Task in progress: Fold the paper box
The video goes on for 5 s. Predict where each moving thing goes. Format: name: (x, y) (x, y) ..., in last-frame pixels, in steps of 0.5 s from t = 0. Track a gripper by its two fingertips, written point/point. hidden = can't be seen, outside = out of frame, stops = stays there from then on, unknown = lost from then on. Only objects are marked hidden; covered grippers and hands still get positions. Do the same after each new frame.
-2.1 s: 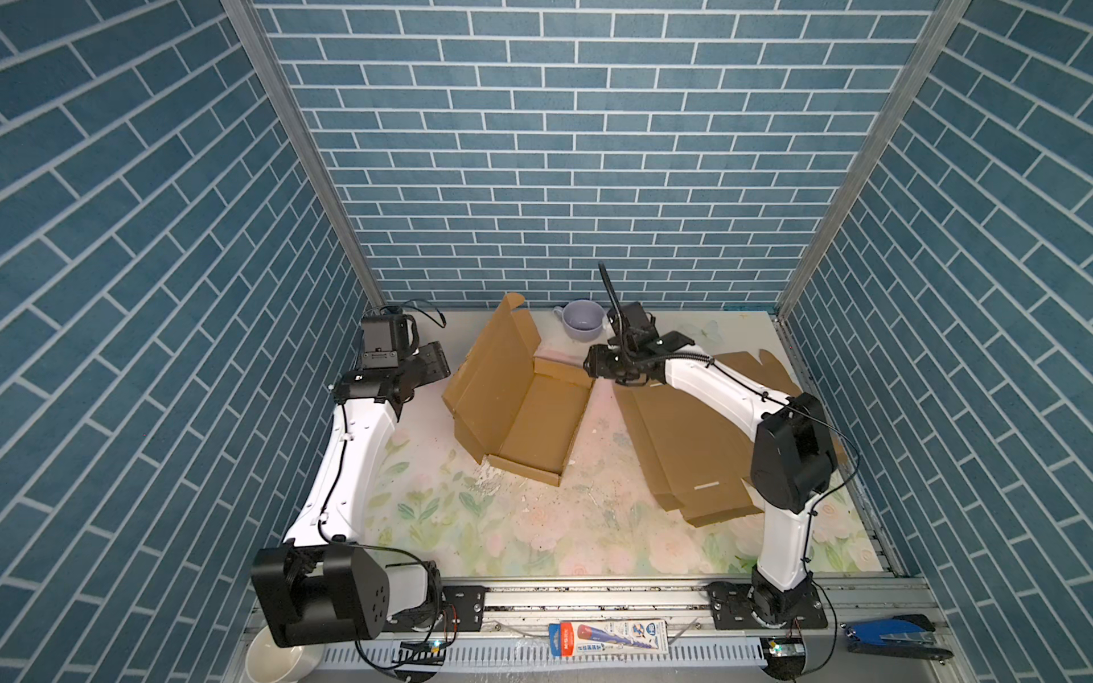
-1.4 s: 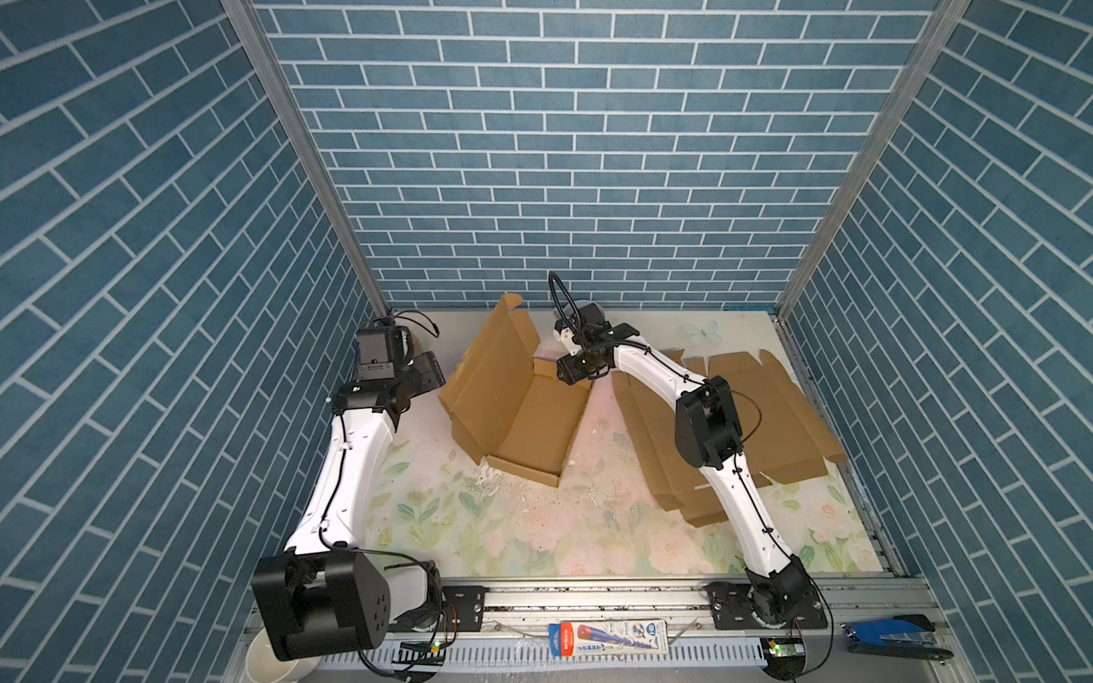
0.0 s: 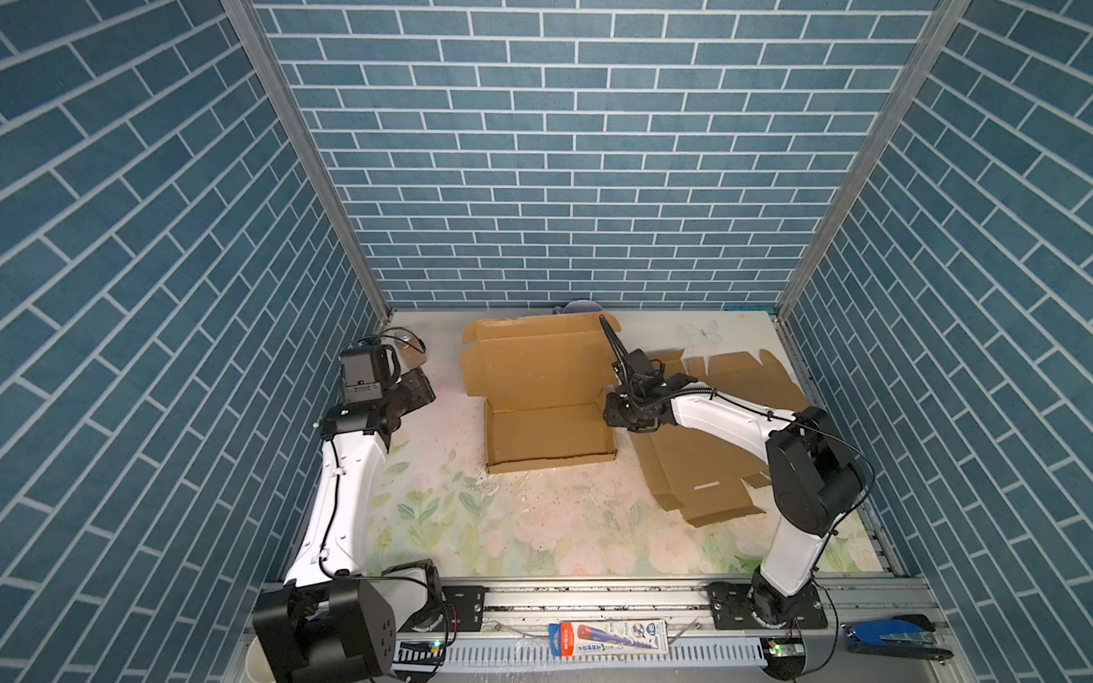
robot's left gripper: (399, 394)/(427, 381) (421, 425)/(445, 412) (435, 378)/(461, 372) (453, 369)/(474, 368) (466, 366)/(479, 367) (476, 361)/(477, 361) (473, 357)/(473, 357) (481, 363)/(482, 363) stops
robot's right gripper: (606, 414)/(621, 416) (606, 412)/(618, 413) (617, 356)/(636, 356) (607, 354)/(623, 349) (606, 360)/(616, 357) (608, 360)/(608, 360) (604, 367)/(604, 367) (611, 351)/(629, 346) (610, 359)/(627, 352) (608, 355)/(621, 350) (621, 347)/(640, 340)

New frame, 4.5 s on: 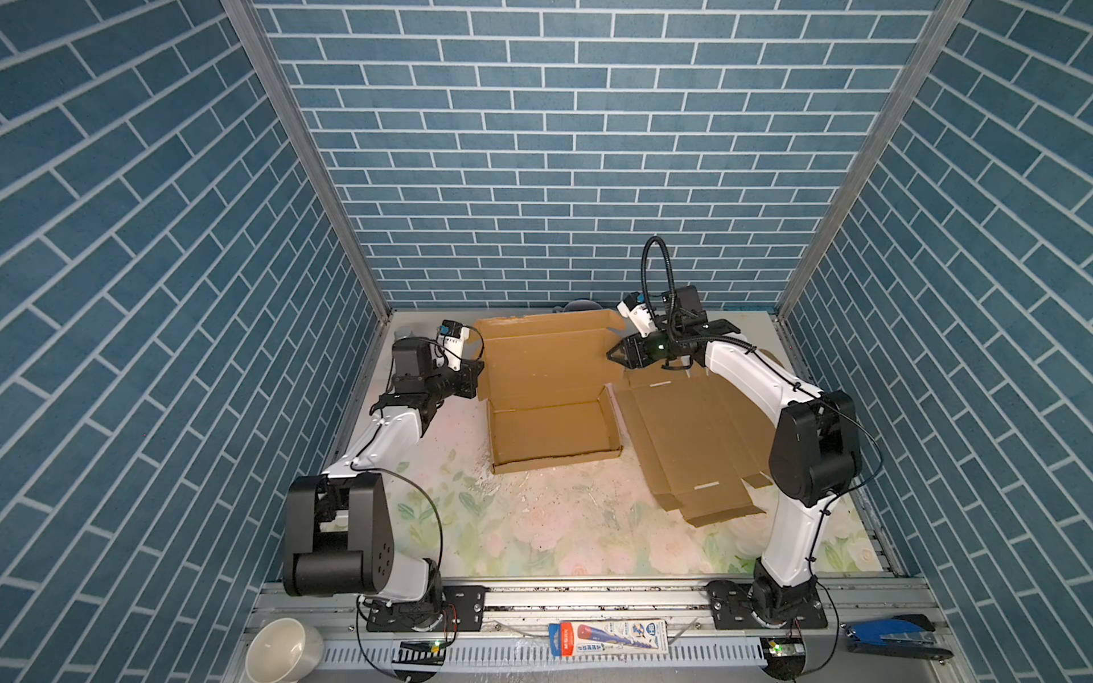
brown cardboard box: (550, 389) (551, 388) (552, 386) (546, 392) (547, 400) (548, 407) (549, 414) (550, 421) (553, 428) stops
robot's left gripper: (483, 364)/(483, 364) (483, 364)/(484, 364) (484, 365)/(484, 365) (480, 368)/(480, 368) (483, 374)/(483, 374) (486, 383)/(487, 383) (488, 391)/(488, 391) (490, 408)/(491, 408) (491, 413)/(492, 413) stops
robot's right gripper: (608, 355)/(621, 350) (622, 347)/(640, 340) (610, 346)/(615, 344) (604, 357)/(604, 357) (604, 366)/(604, 365) (607, 379)/(608, 379) (608, 386)/(608, 386) (610, 398)/(610, 398) (607, 406)/(614, 404) (630, 435)/(644, 425) (617, 404)/(638, 382)

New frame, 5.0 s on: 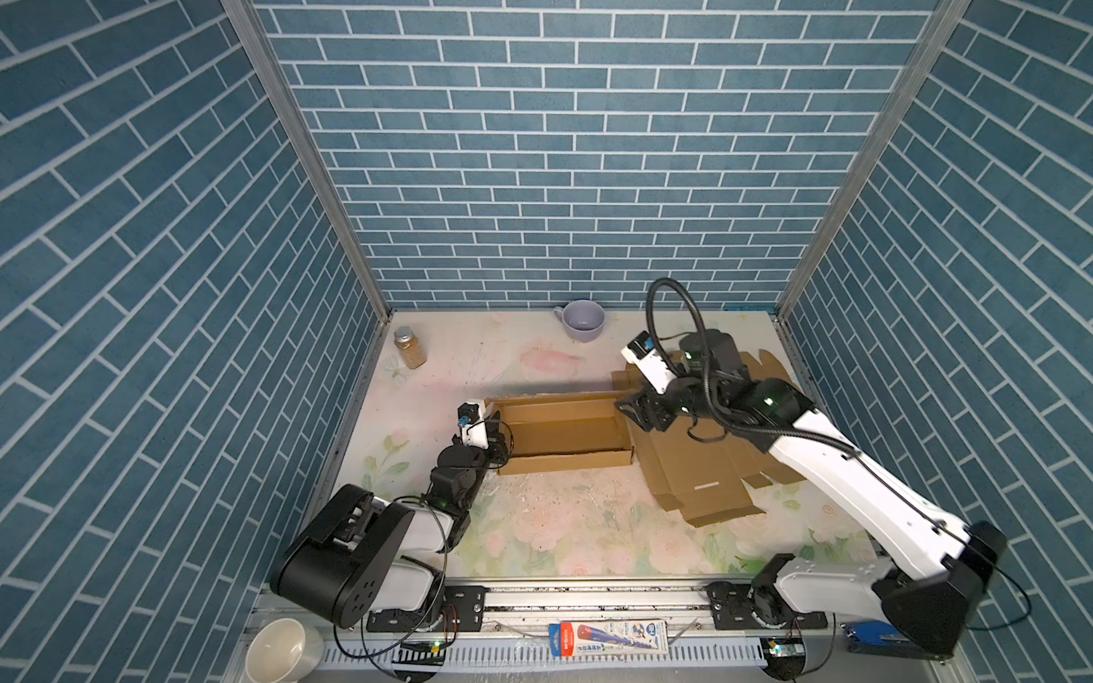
robot's left gripper: (499, 415)/(499, 415) (499, 415)/(500, 415) (496, 419)/(502, 420) (472, 416)/(486, 416) (462, 390)/(478, 389) (514, 413)/(527, 414) (516, 427)/(527, 426) (482, 393)/(503, 389) (492, 412)/(514, 405) (502, 413)/(507, 411) (500, 412)/(503, 411)
robot's right gripper: (617, 404)/(638, 382) (570, 398)/(579, 379) (567, 412)/(567, 411) (563, 427)/(564, 427) (553, 456)/(554, 455) (558, 454)/(567, 441) (581, 434)/(592, 433) (613, 409)/(637, 412) (611, 420)/(634, 432) (606, 422)/(627, 438) (602, 428)/(621, 447)

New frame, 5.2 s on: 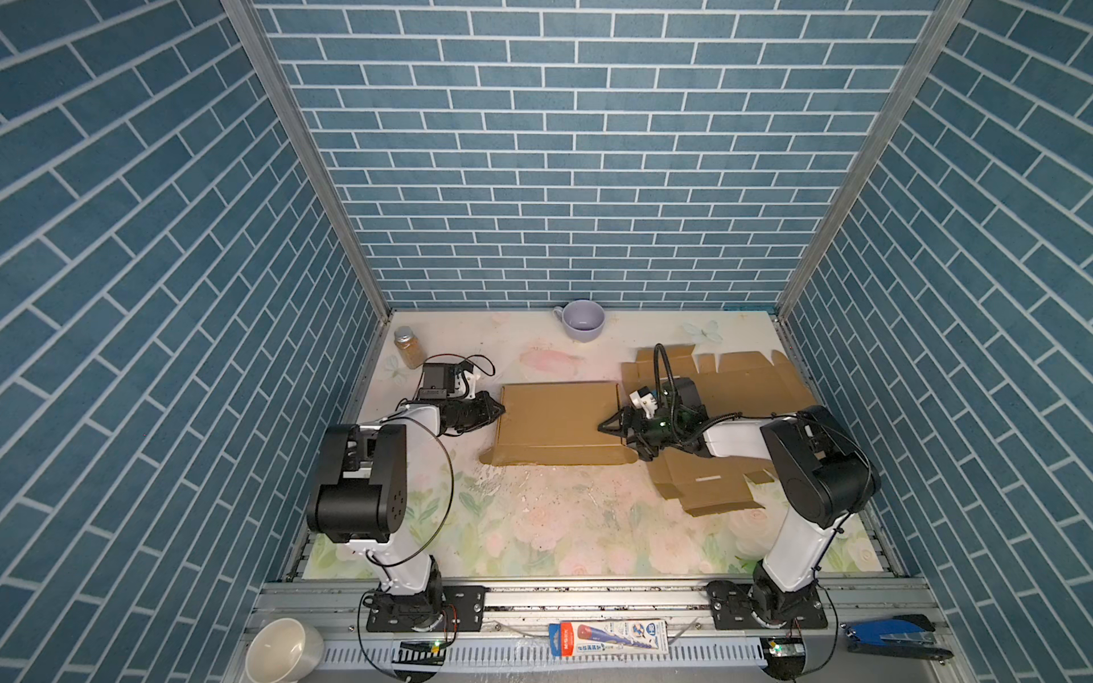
robot's left gripper: (499, 413)/(503, 411) (481, 418)/(497, 410) (524, 400)/(551, 423) (550, 426)/(564, 461) (545, 422)/(555, 457) (542, 416)/(548, 444) (540, 423)/(544, 442) (532, 418)/(538, 438) (545, 423)/(550, 442) stops
robot's right gripper: (599, 428)/(614, 447) (595, 417)/(601, 431) (598, 416)/(603, 433) (601, 418)/(606, 436) (603, 418)/(606, 438) (602, 420)/(604, 441) (602, 410)/(603, 441) (634, 392)/(637, 420) (630, 407)/(649, 410) (620, 410)/(636, 411) (623, 408)/(633, 409)

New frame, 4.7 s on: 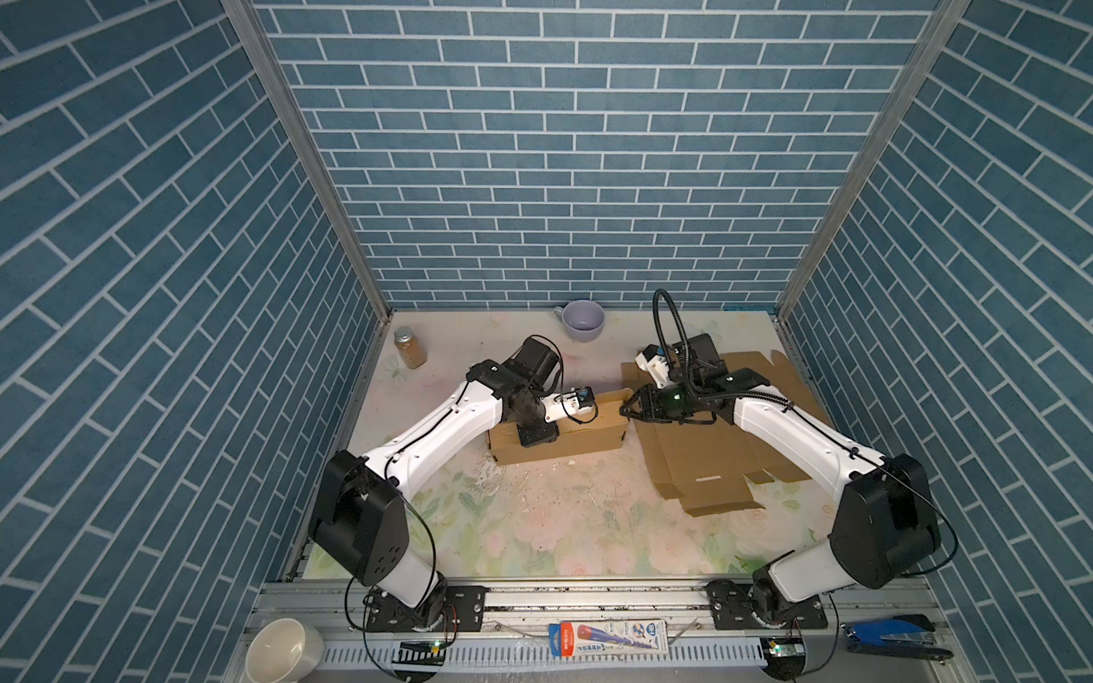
robot's left gripper: (550, 423)/(554, 441) (552, 420)/(557, 438) (553, 420)/(558, 437) (554, 419)/(559, 437) (554, 419)/(559, 437) (554, 418)/(559, 436) (554, 418)/(559, 435) (553, 417)/(559, 434) (551, 410)/(560, 433) (543, 385)/(557, 414) (475, 405)/(503, 422)
robot's right gripper: (622, 412)/(630, 413) (629, 401)/(645, 400) (634, 397)/(643, 395) (635, 398)/(635, 398) stops

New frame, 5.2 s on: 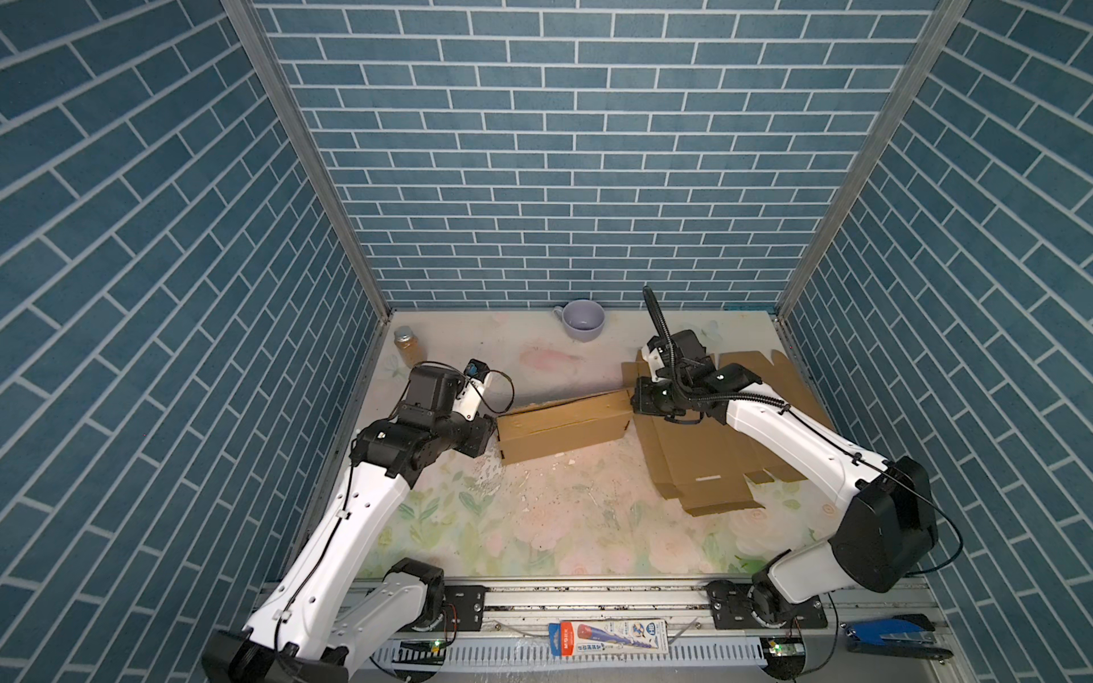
robot's left gripper: (472, 417)/(496, 426) (487, 421)/(491, 422) (496, 415)/(496, 415) (498, 414)/(498, 414) (499, 410)/(499, 410) (500, 410)/(500, 410) (500, 409)/(500, 409) (500, 409)/(500, 409) (500, 410)/(504, 410) (482, 412)/(500, 411) (494, 401)/(506, 398)
robot's right gripper: (633, 402)/(633, 402) (632, 403)/(632, 403) (632, 403)/(632, 403) (632, 402)/(633, 402) (632, 401)/(632, 401) (635, 397)/(652, 396) (605, 411)/(627, 377) (581, 418)/(588, 382) (574, 405)/(577, 389) stops

